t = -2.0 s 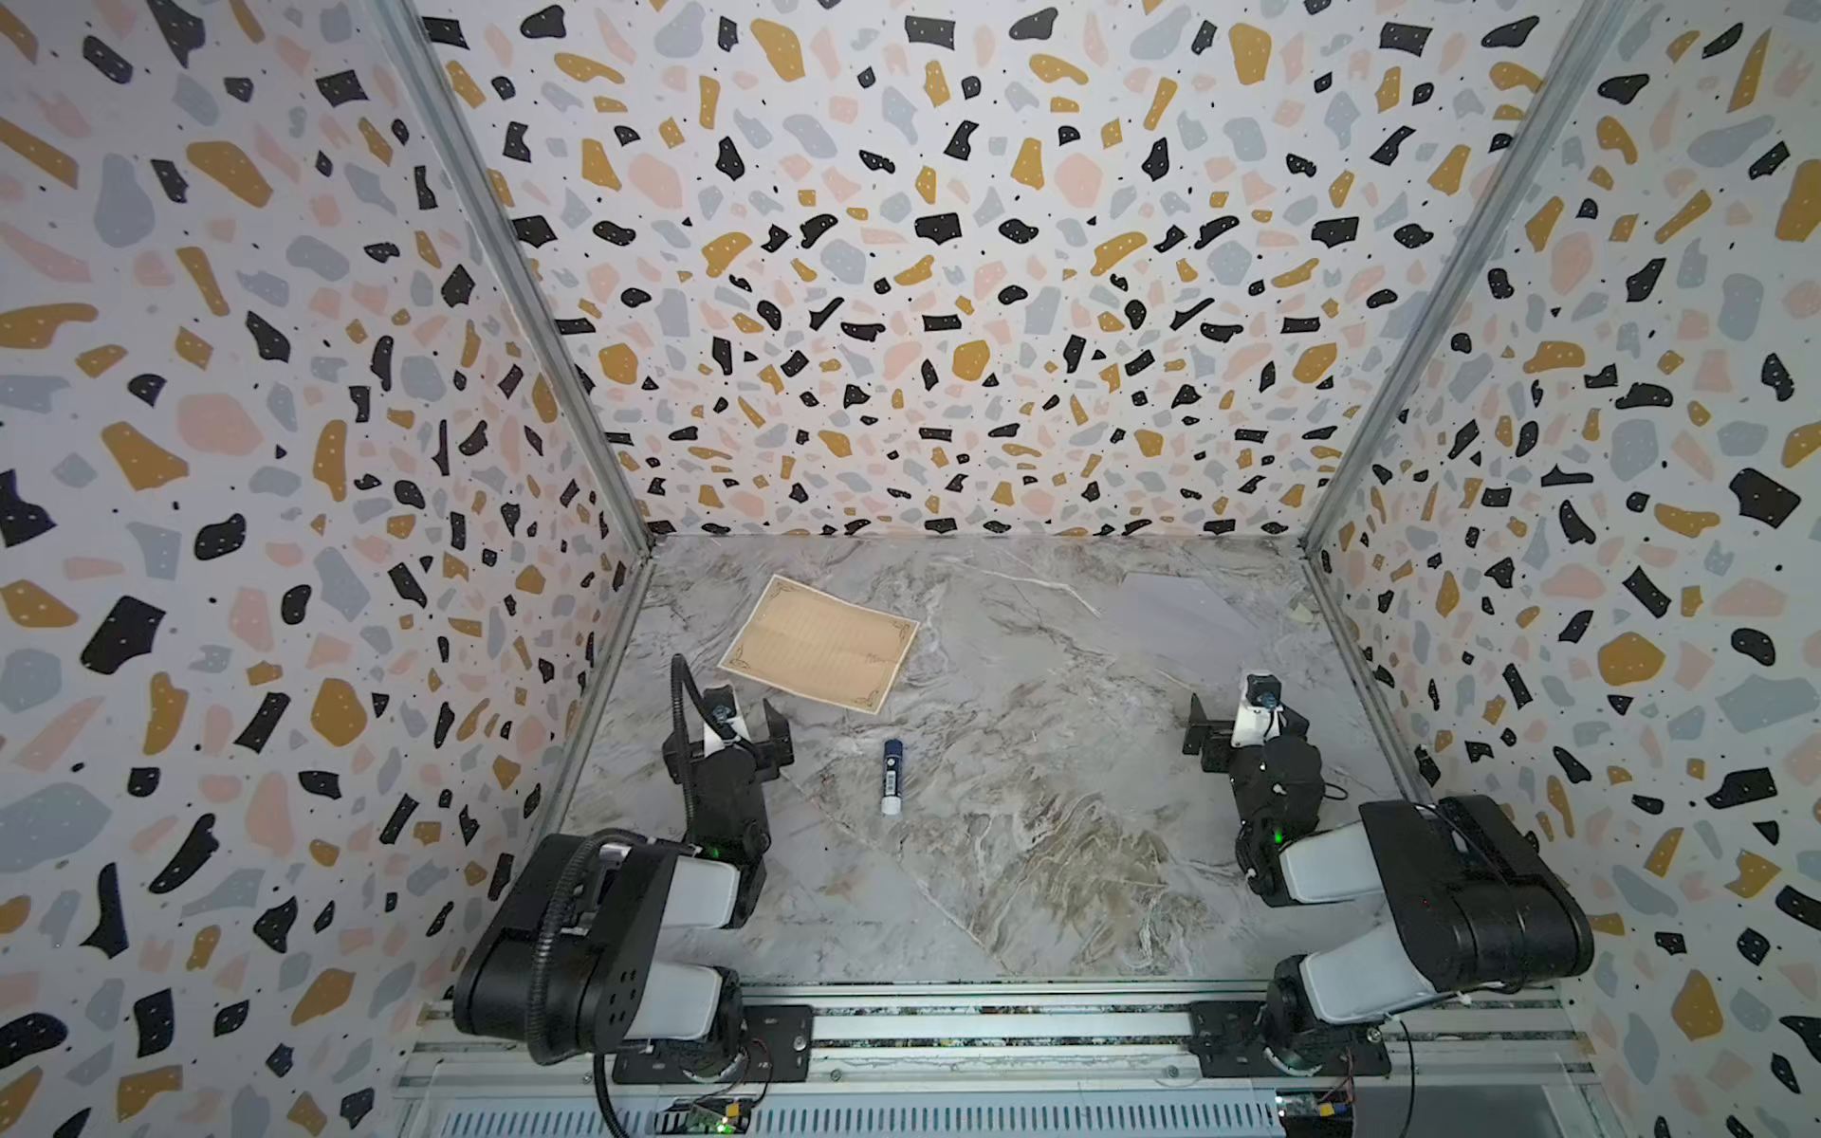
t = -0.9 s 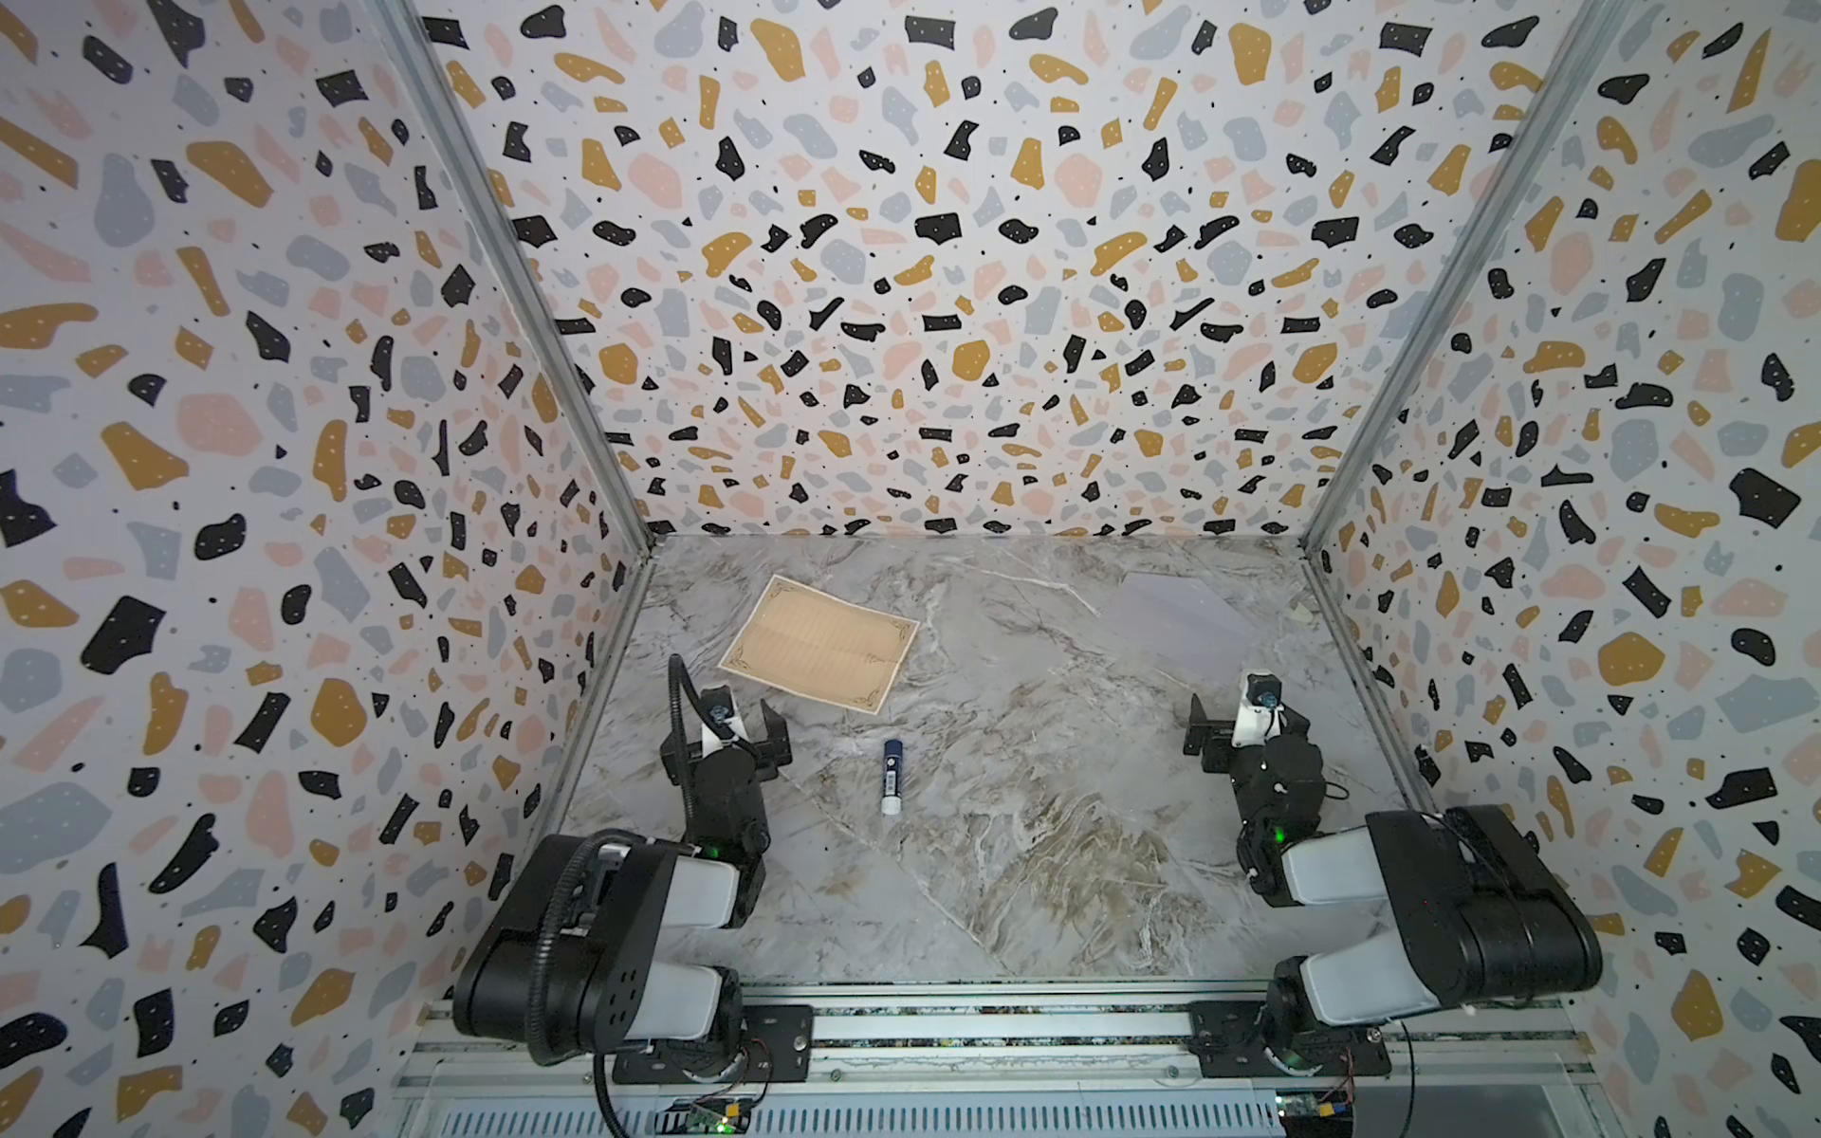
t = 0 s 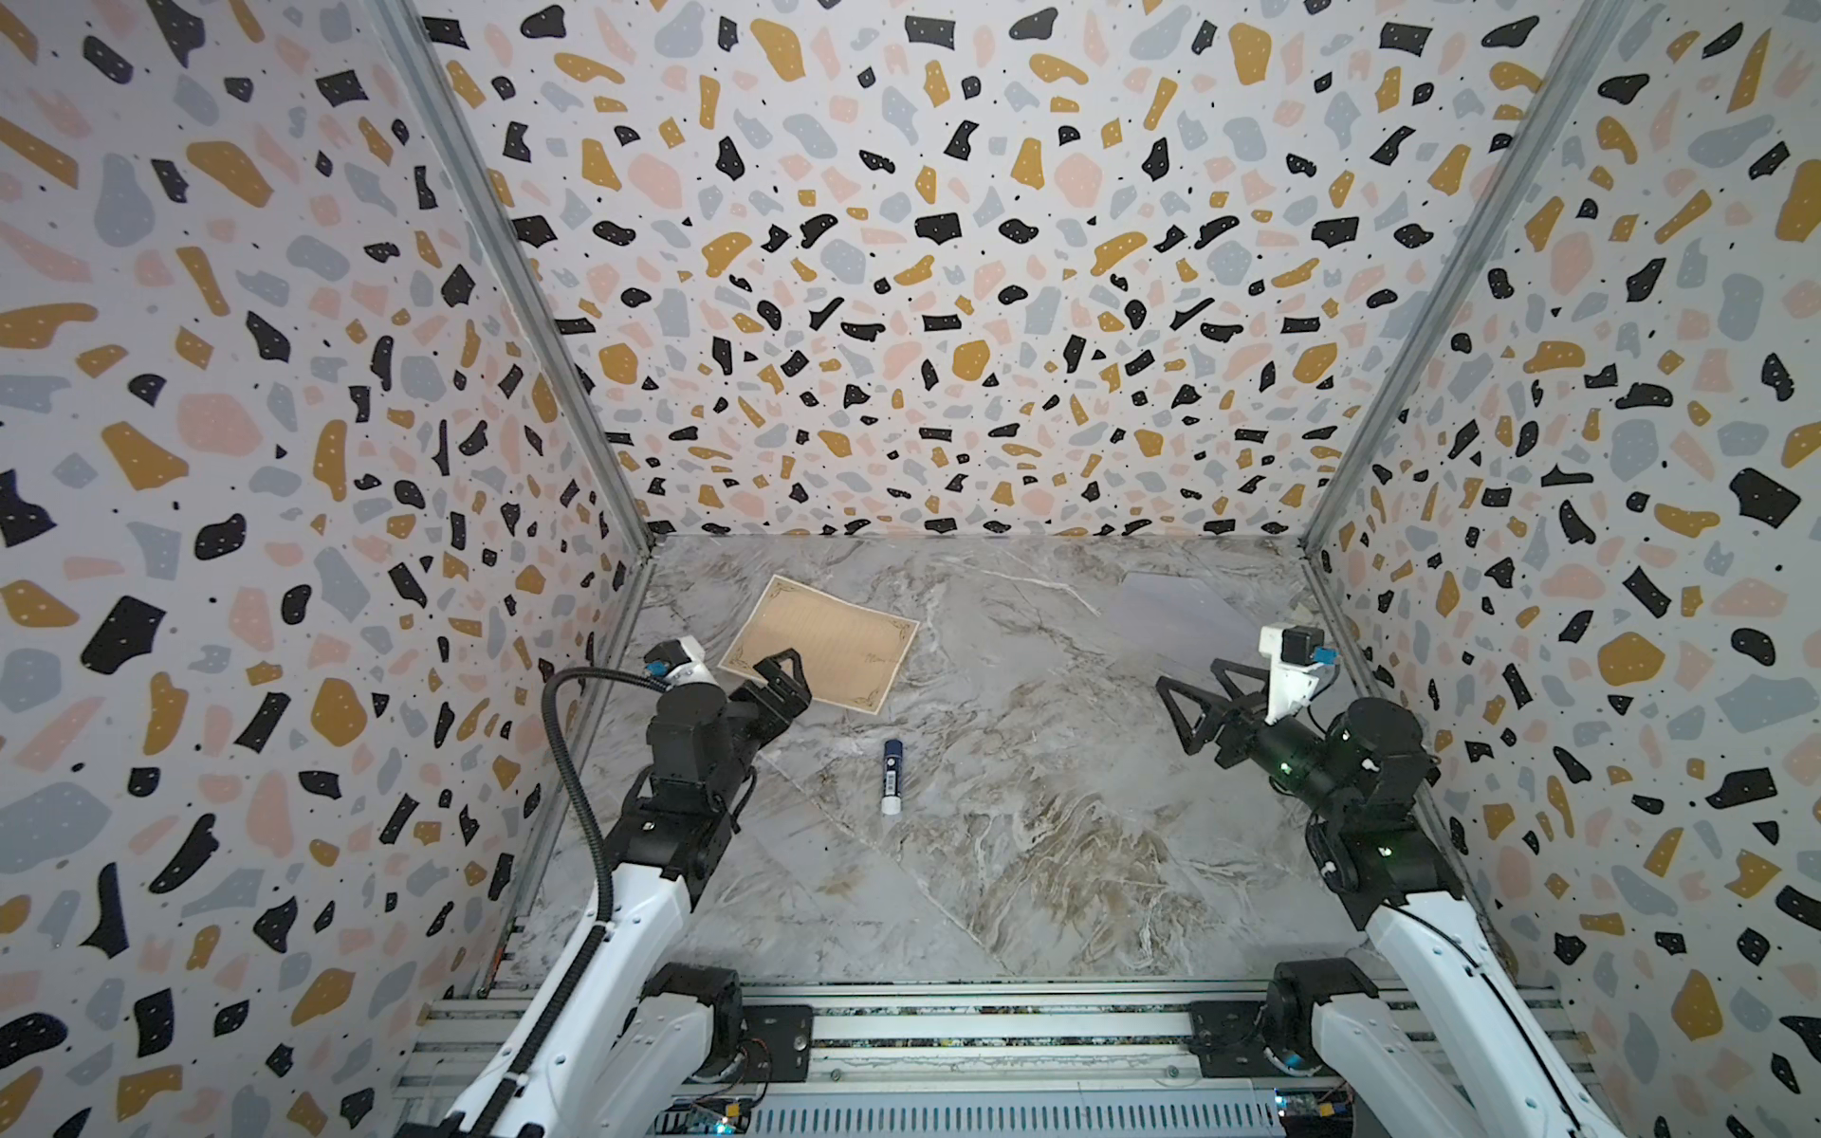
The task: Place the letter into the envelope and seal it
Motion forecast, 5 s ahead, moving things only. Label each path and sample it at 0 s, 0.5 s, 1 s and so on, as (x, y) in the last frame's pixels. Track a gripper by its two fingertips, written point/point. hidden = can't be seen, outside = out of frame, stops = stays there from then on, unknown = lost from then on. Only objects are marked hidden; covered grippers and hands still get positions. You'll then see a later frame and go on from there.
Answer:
cream letter sheet: (819, 643) (819, 643) (819, 643) (819, 643) (819, 643) (819, 641) (819, 634) (824, 593) (866, 572) (899, 579) (919, 589)
robot's left gripper: (739, 697)/(793, 656) (786, 752)/(818, 698) (833, 744)/(855, 692) (858, 737)/(874, 692) (868, 720)/(877, 687) (870, 708)/(875, 689) (868, 691)/(869, 690) (872, 640)/(873, 638) (890, 644)/(891, 643) (909, 662)/(911, 661) (925, 675)/(926, 674)
robot's right gripper: (1162, 682)/(1212, 665) (1144, 721)/(1182, 703) (1138, 719)/(1173, 702) (1136, 724)/(1171, 706) (1130, 757)/(1164, 737) (1120, 762)/(1155, 744) (1118, 759)/(1154, 742) (1118, 735)/(1157, 711) (1072, 721)/(1119, 670) (980, 762)/(1015, 687) (974, 703)/(1005, 656)

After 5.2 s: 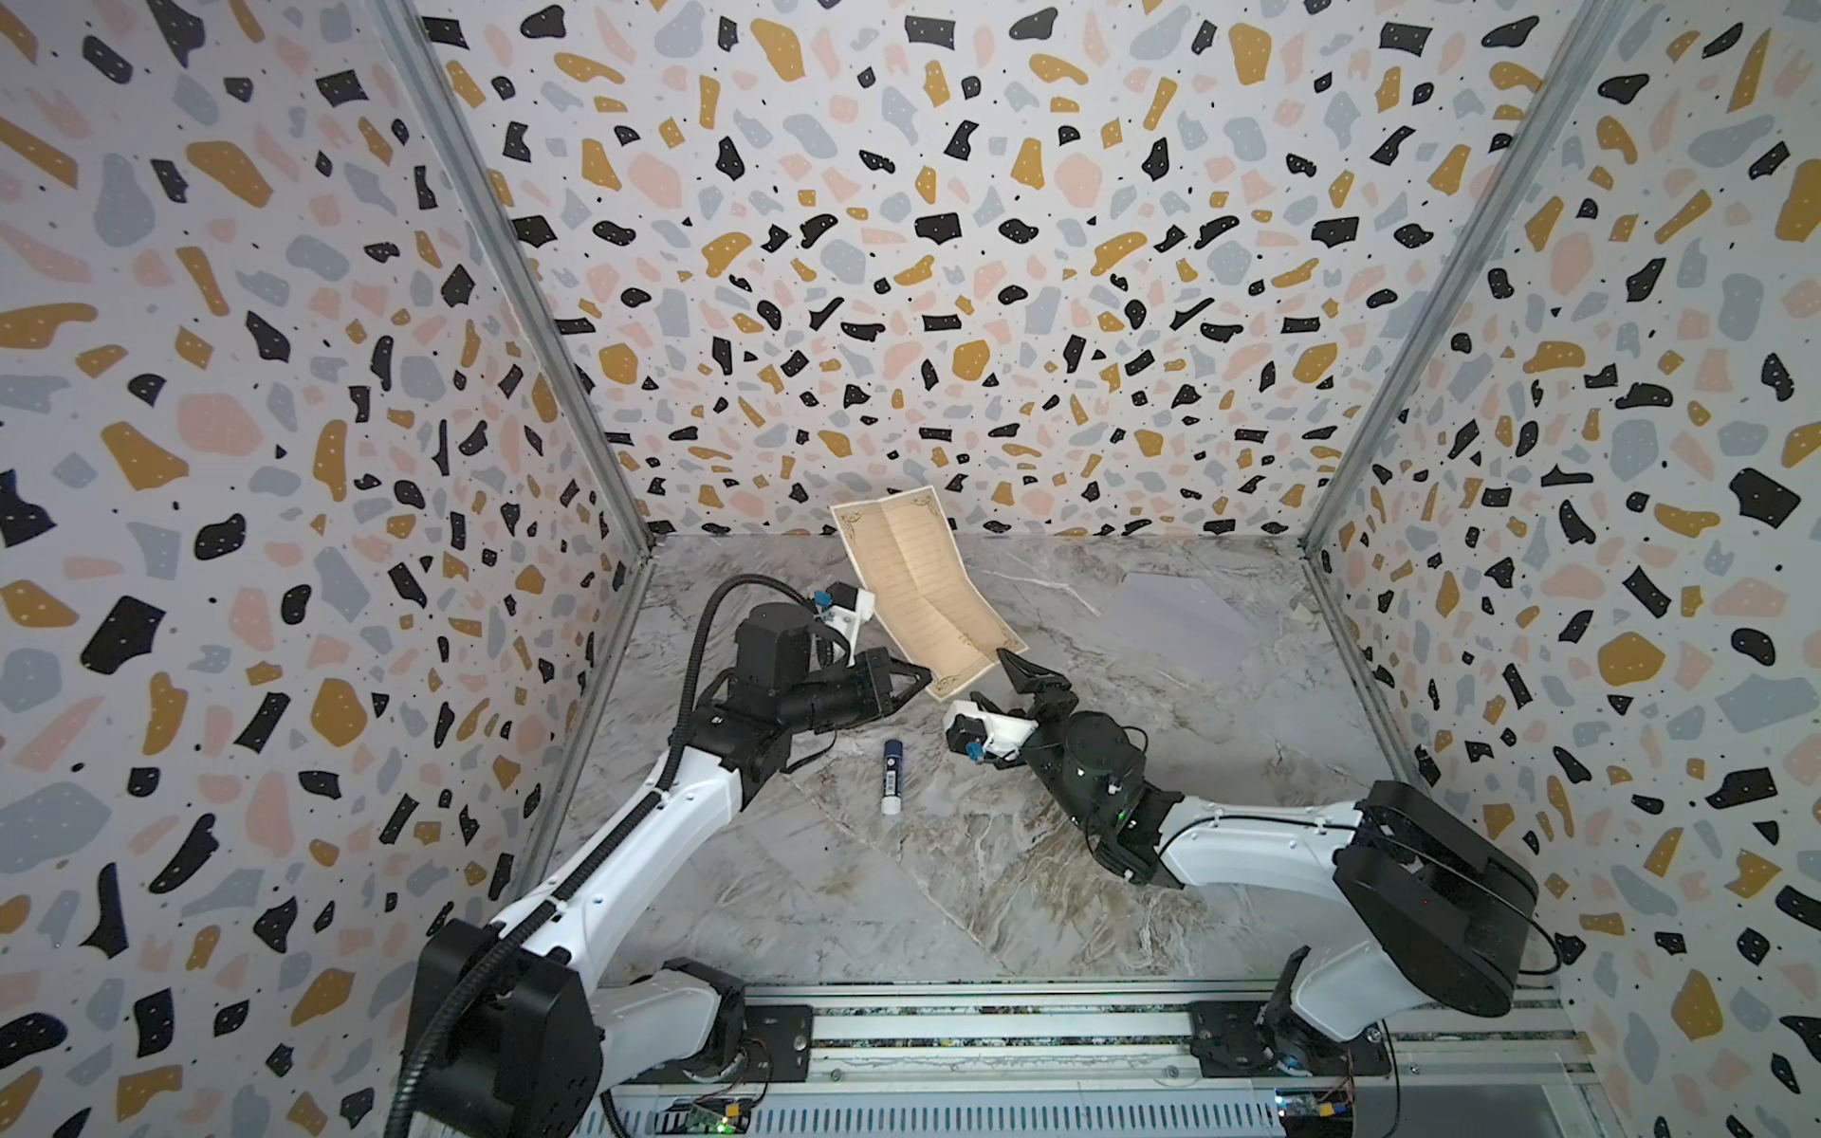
cream letter sheet: (922, 592) (933, 597) (933, 631) (944, 690) (961, 737) (976, 746) (992, 753) (993, 765) (1012, 757) (984, 775) (984, 788)
robot's left gripper: (929, 678)/(930, 677) (939, 684)/(940, 684) (916, 677)/(945, 669) (851, 625)/(912, 653) (875, 673)/(921, 753) (914, 710)/(935, 787) (944, 744)/(952, 799) (945, 780)/(946, 783) (952, 798)/(952, 801) (960, 786)/(960, 789) (960, 782)/(960, 785)
robot's right gripper: (975, 687)/(1003, 648) (987, 658)/(988, 657) (997, 655)/(997, 654) (1033, 696)/(1033, 696) (1048, 720)/(1048, 720) (1060, 727)/(1060, 727) (1066, 734)/(1066, 734) (1067, 742)/(1067, 742) (1071, 736)/(1099, 666) (1076, 740)/(1104, 665) (994, 787)/(998, 748)

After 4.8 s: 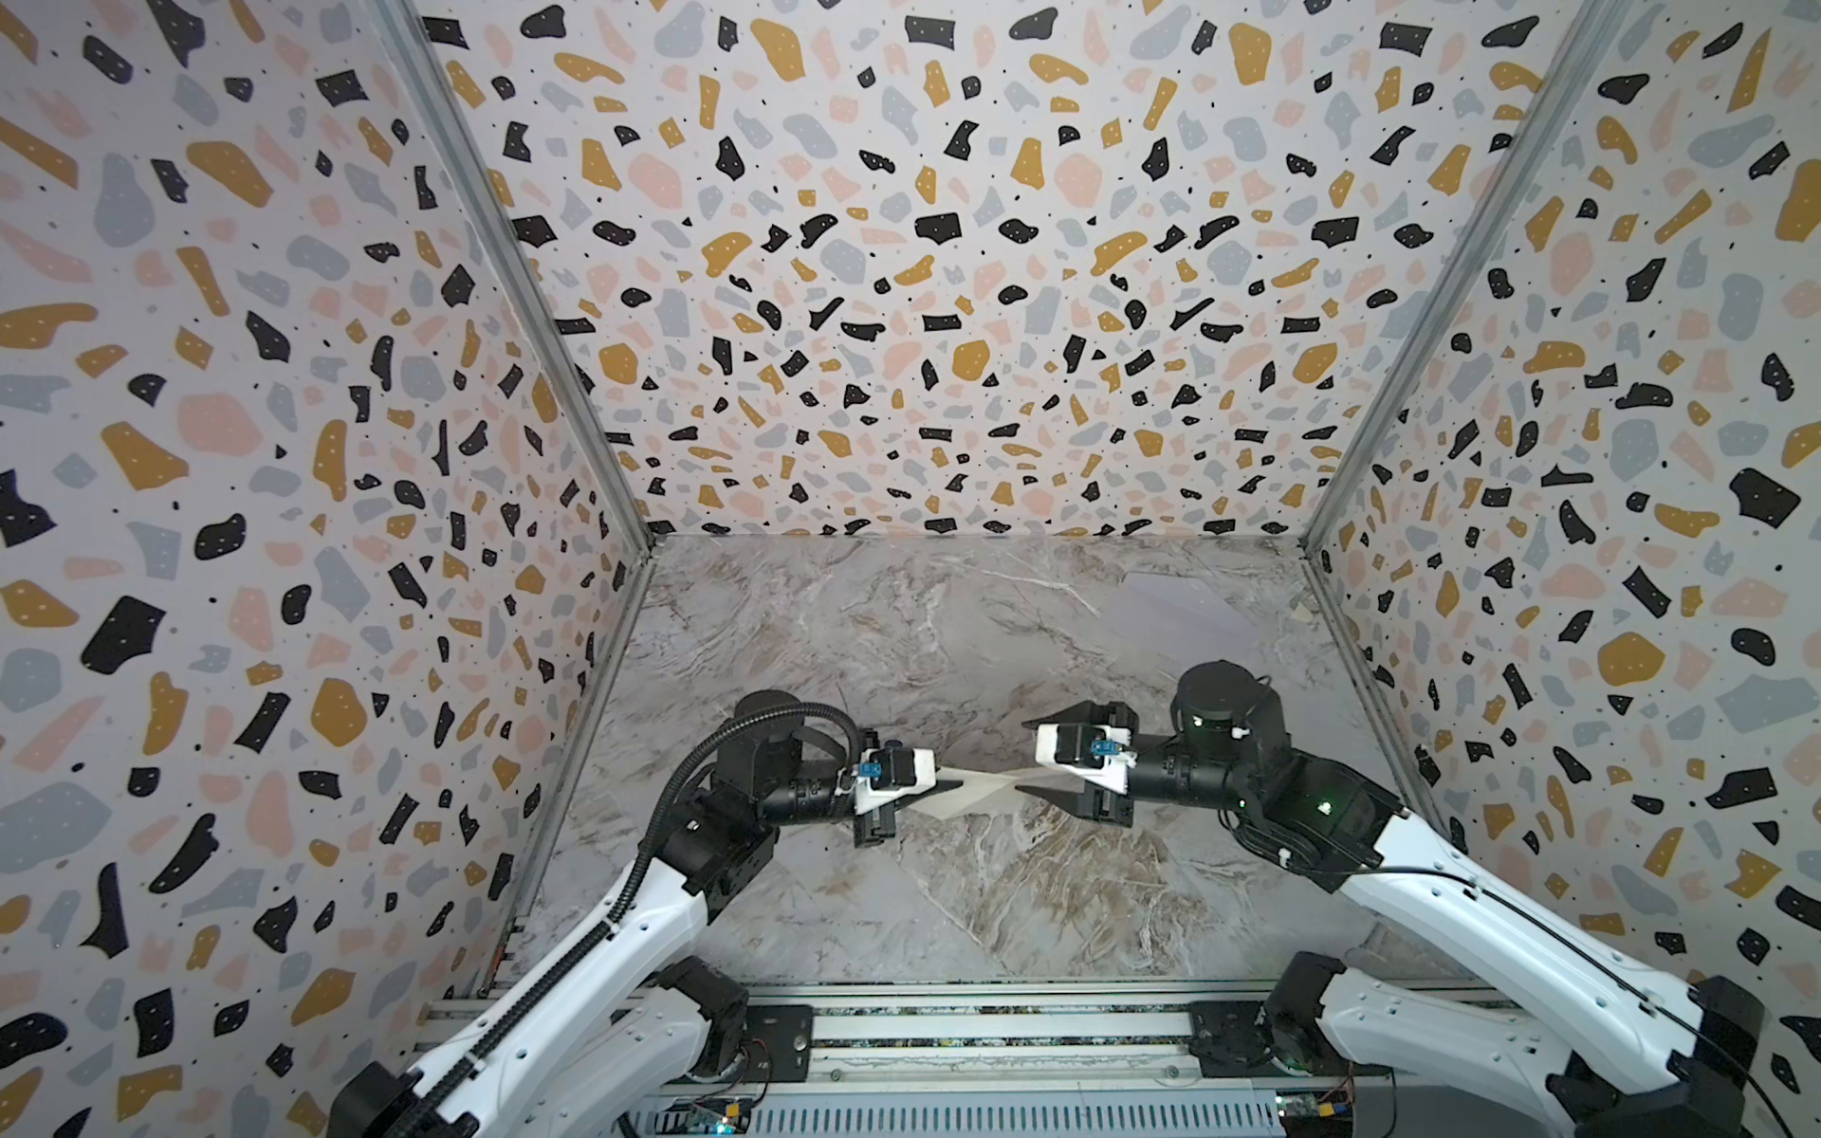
cream letter sheet: (984, 788) (982, 788) (976, 774) (990, 782) (992, 789) (993, 794) (996, 779) (1003, 750) stops
robot's left gripper: (960, 782)/(960, 785) (960, 781)/(960, 785) (957, 767)/(960, 790) (926, 716)/(949, 796) (957, 752)/(965, 808) (970, 785)/(971, 796) (971, 781)/(972, 784) (965, 731)/(966, 734) (964, 720)/(966, 723) (971, 732)/(972, 735) (978, 737)/(979, 740)
robot's right gripper: (1015, 780)/(1023, 724) (988, 769)/(989, 759) (985, 765)/(985, 765) (1017, 773)/(1017, 773) (1010, 788)/(1010, 788) (1009, 788)/(1009, 788) (1008, 784)/(1011, 755) (1082, 749)/(1118, 690) (1048, 767)/(1075, 708) (1031, 759)/(1052, 706) (1026, 751)/(1036, 720)

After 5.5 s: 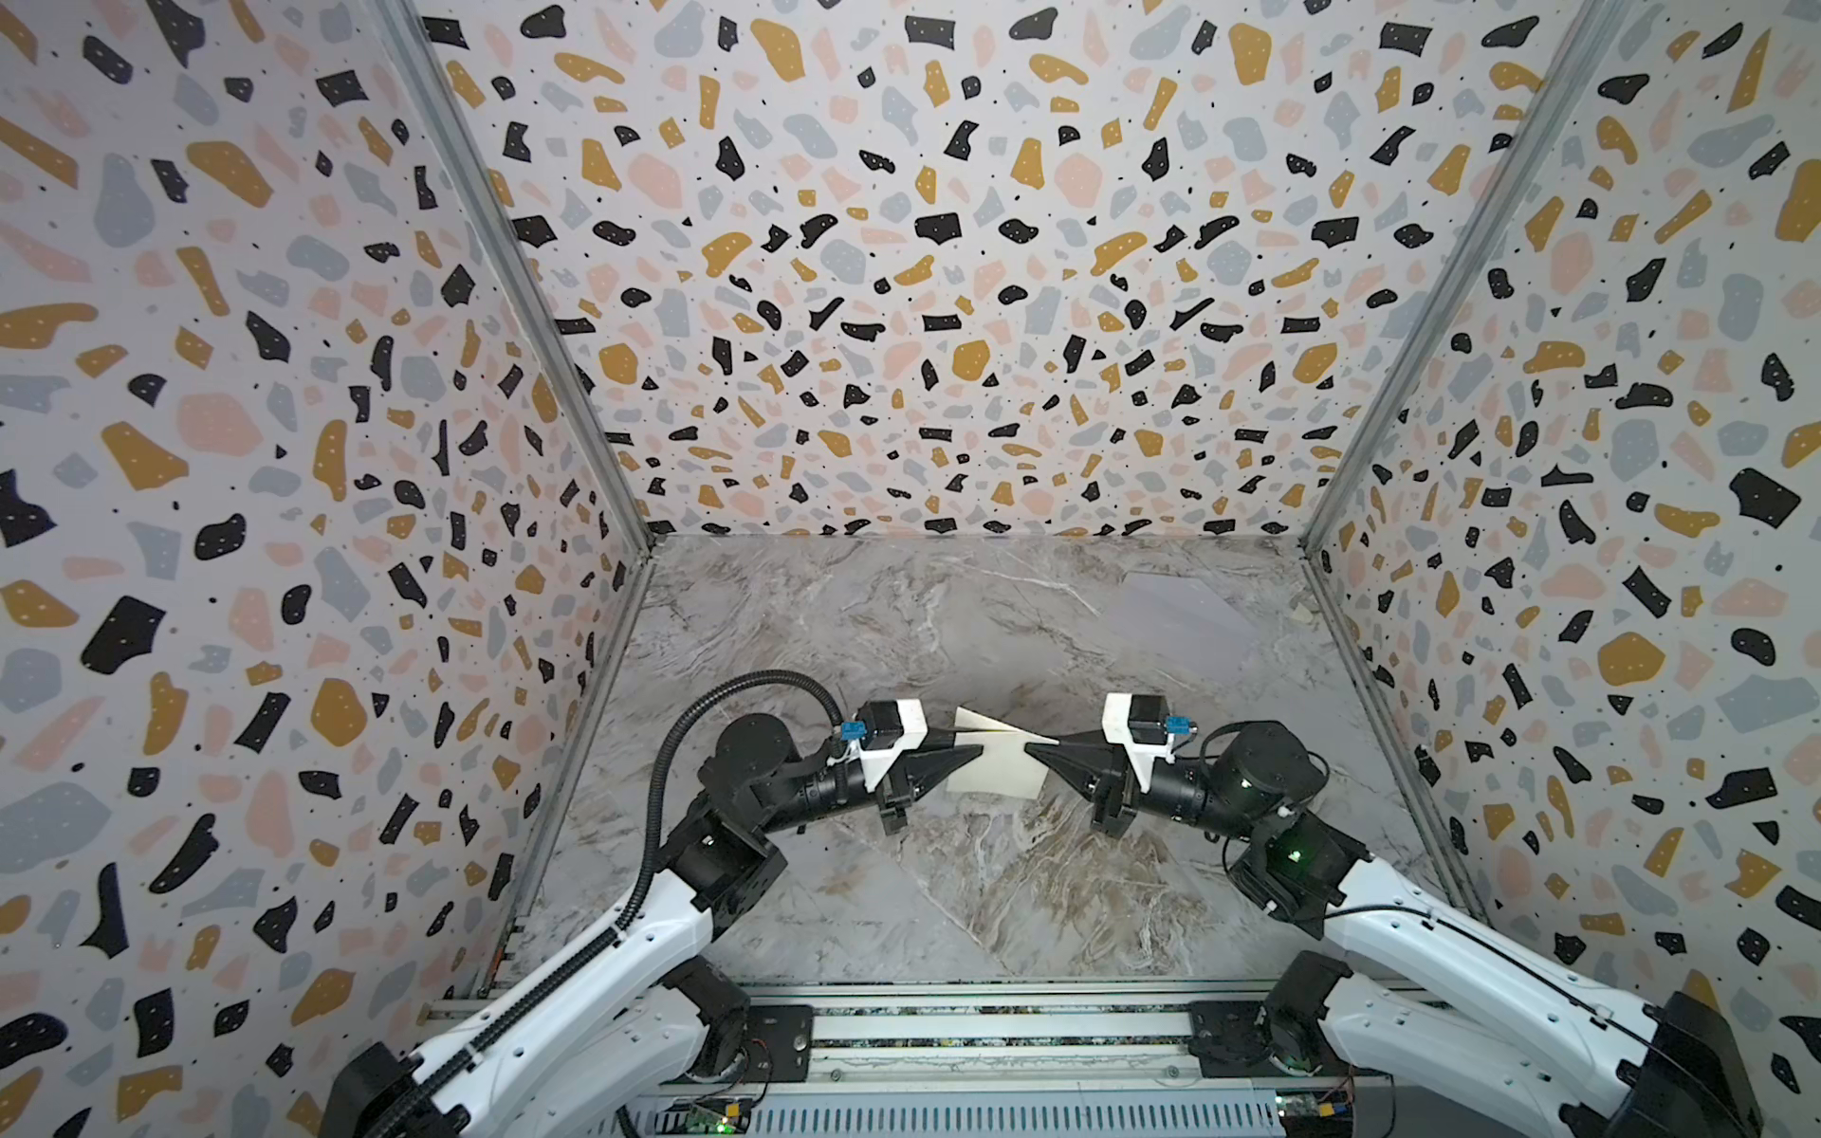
cream letter sheet: (993, 757) (1004, 766) (1009, 781) (1012, 787) (1019, 790) (1027, 794) (1024, 784) (1020, 774) stops
robot's left gripper: (977, 739)/(980, 749) (941, 694)/(967, 789) (977, 749)/(983, 803) (990, 773)/(992, 803) (995, 788)/(995, 791) (997, 787)/(997, 790) (998, 776)/(999, 779) (994, 764)/(994, 767) (992, 759)/(993, 762) (984, 744)/(994, 786) (1000, 765)/(1001, 769)
robot's right gripper: (1028, 742)/(1028, 742) (1016, 740)/(1016, 739) (1006, 774)/(1006, 773) (1003, 782)/(1003, 782) (1002, 783)/(1002, 782) (1041, 765)/(1042, 742) (1036, 770)/(1036, 743) (1033, 764)/(1033, 734) (1026, 748)/(1026, 747) (1019, 748)/(1019, 748) (1002, 765)/(1002, 765)

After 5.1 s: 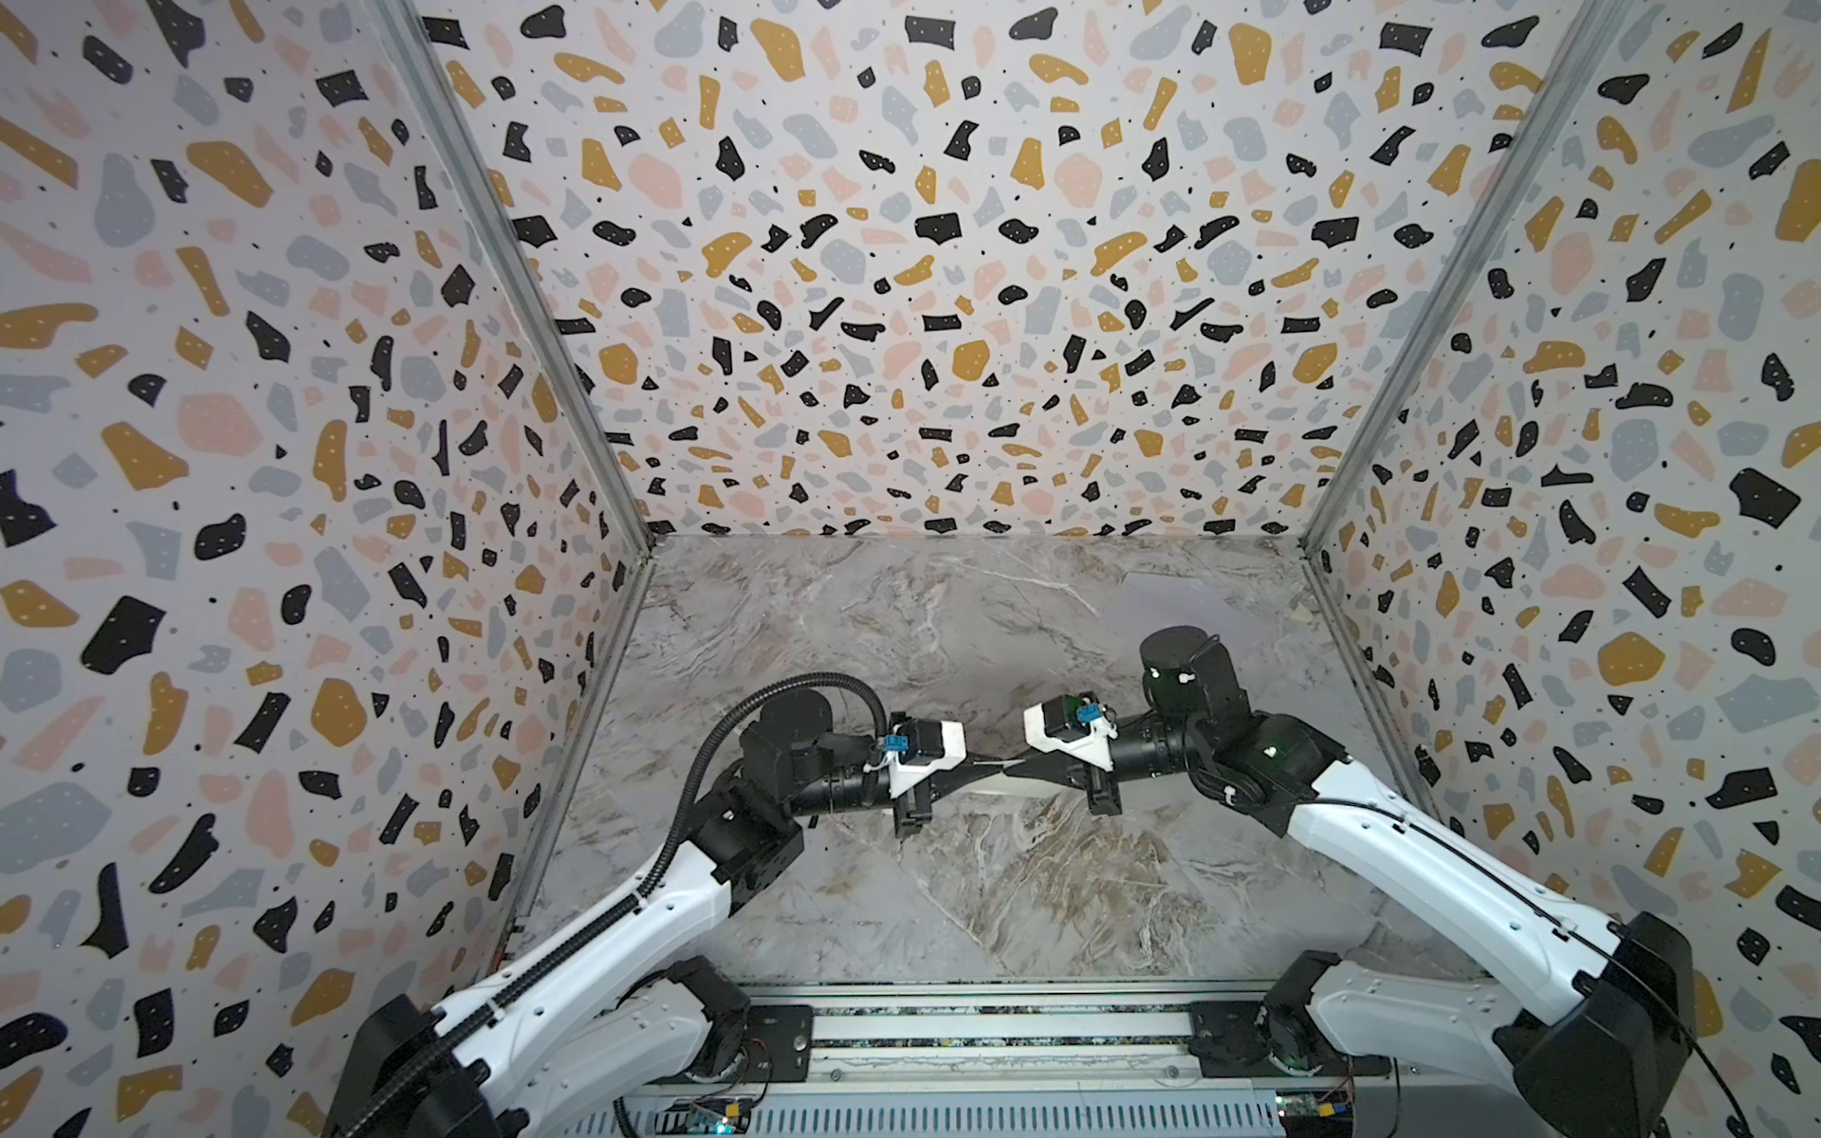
cream letter sheet: (1010, 777) (1003, 775) (994, 770) (985, 763) (977, 756) (973, 752) (973, 756) (970, 761) (968, 755) (957, 727) (947, 707)
grey envelope: (1184, 626) (1184, 626) (1184, 626) (1184, 626) (1184, 626) (1184, 626) (1183, 626) (1174, 625) (1156, 621) (1133, 645) (1064, 712)
robot's left gripper: (1000, 767)/(1001, 771) (995, 771)/(995, 774) (984, 764)/(985, 767) (969, 748)/(970, 751) (960, 740)/(961, 744) (957, 736)/(958, 739) (956, 742)/(958, 745) (956, 746)/(957, 749) (954, 743)/(955, 746) (934, 708)/(935, 710) (921, 685)/(923, 686)
robot's right gripper: (1003, 765)/(1003, 765) (1016, 761)/(1015, 750) (1034, 756)/(1034, 748) (1051, 760)/(1052, 748) (1100, 642)/(1148, 602) (1172, 590)/(1230, 570) (1181, 575)/(1221, 561) (1202, 591)/(1217, 588) (1198, 594)/(1198, 594) (1180, 621)/(1180, 621) (1098, 701)/(1099, 701)

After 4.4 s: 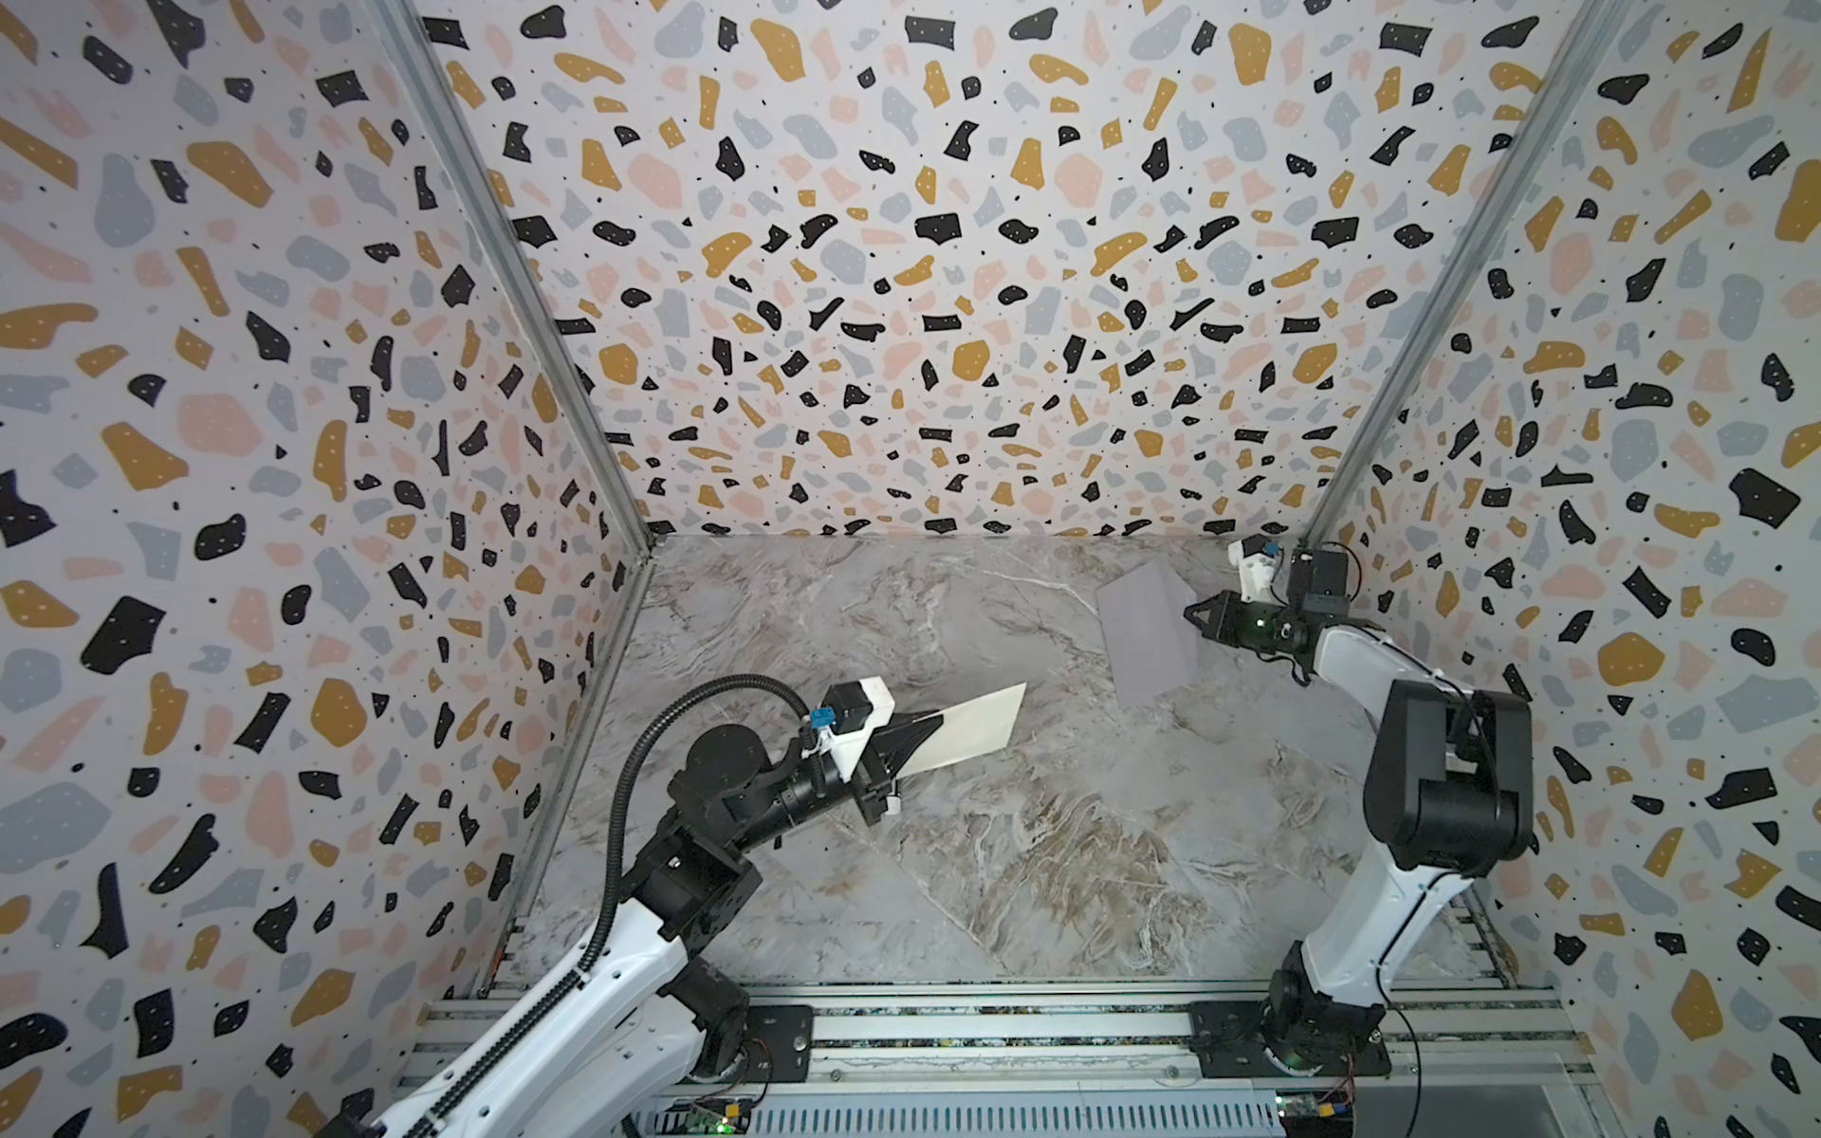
cream letter sheet: (959, 731) (949, 711) (945, 698) (944, 690) (940, 675) (931, 640) (937, 638) (943, 643) (946, 647) (995, 635) (1059, 617)
grey envelope: (1147, 632) (1078, 699) (1046, 735) (1041, 749) stops
robot's left gripper: (938, 715)/(939, 717) (923, 687)/(925, 689) (914, 675)/(916, 676) (910, 668)/(912, 669) (905, 657)/(906, 658) (879, 628)/(880, 627) (884, 627)/(884, 626) (891, 635)/(891, 634) (892, 639)/(892, 638) (897, 661)/(907, 646) (912, 700)/(954, 695)
robot's right gripper: (1190, 610)/(1191, 610) (1109, 694)/(1110, 694) (1093, 730)/(1093, 730) (1086, 739)/(1086, 740) (1075, 734)/(1095, 745) (1104, 648)/(1120, 660) (1034, 652)/(1040, 665) (994, 641)/(1001, 650) (969, 636)/(974, 640) (997, 628)/(998, 628) (1129, 631)/(1130, 631)

